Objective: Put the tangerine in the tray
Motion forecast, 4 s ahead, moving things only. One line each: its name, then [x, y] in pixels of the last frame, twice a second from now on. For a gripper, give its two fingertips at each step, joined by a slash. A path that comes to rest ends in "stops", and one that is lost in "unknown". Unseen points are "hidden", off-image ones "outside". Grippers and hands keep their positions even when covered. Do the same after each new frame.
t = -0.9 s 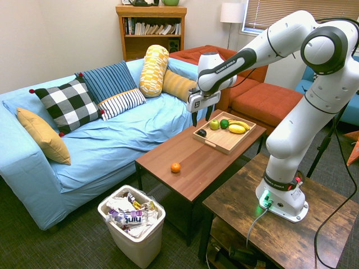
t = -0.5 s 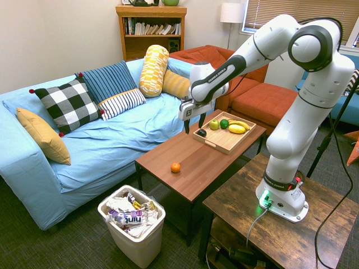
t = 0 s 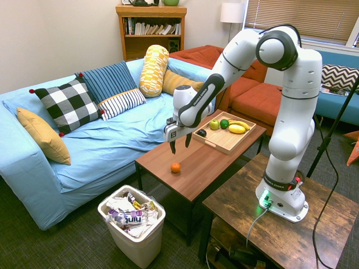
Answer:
orange tangerine: [176, 168] [176, 168] [176, 168] [175, 168] [177, 164] [193, 140] [208, 120] [214, 127] [219, 133]
robot gripper: [174, 154]/[187, 147] [173, 169]/[185, 162] [172, 172]/[184, 165] [170, 173]/[181, 166] [173, 169]/[181, 163] [190, 144]/[197, 140] [204, 123]/[212, 120] [210, 129]/[218, 127] [217, 136]/[224, 134]

